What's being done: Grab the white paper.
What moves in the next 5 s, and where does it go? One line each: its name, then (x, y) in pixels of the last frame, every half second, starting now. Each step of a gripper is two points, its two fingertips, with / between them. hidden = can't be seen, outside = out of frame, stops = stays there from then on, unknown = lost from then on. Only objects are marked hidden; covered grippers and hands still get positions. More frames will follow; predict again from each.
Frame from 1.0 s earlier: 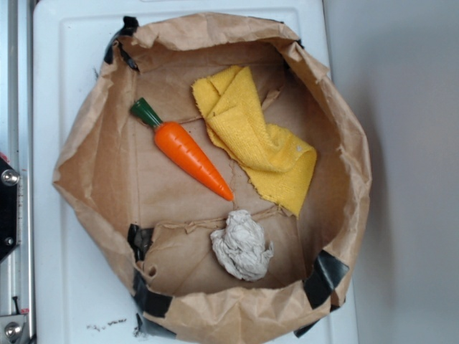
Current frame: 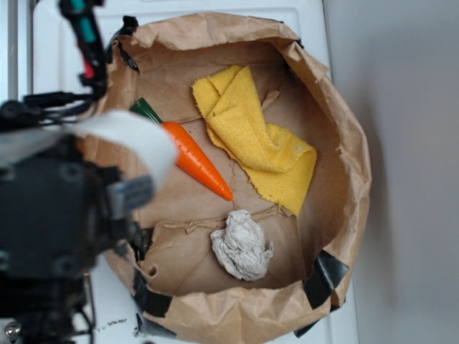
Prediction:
crumpled white paper: (242, 246) (242, 246) (242, 246) hidden hidden hidden hidden hidden hidden hidden (255, 224)
black robot gripper: (61, 193)/(61, 301) (144, 148)/(144, 256) (219, 118)/(219, 226) (219, 134)/(217, 238) (219, 150)/(216, 250) (219, 165)/(214, 263) (228, 178)/(224, 270) (241, 193)/(237, 275) (247, 214)/(242, 275) (248, 222)/(244, 264) (257, 201)/(253, 245)

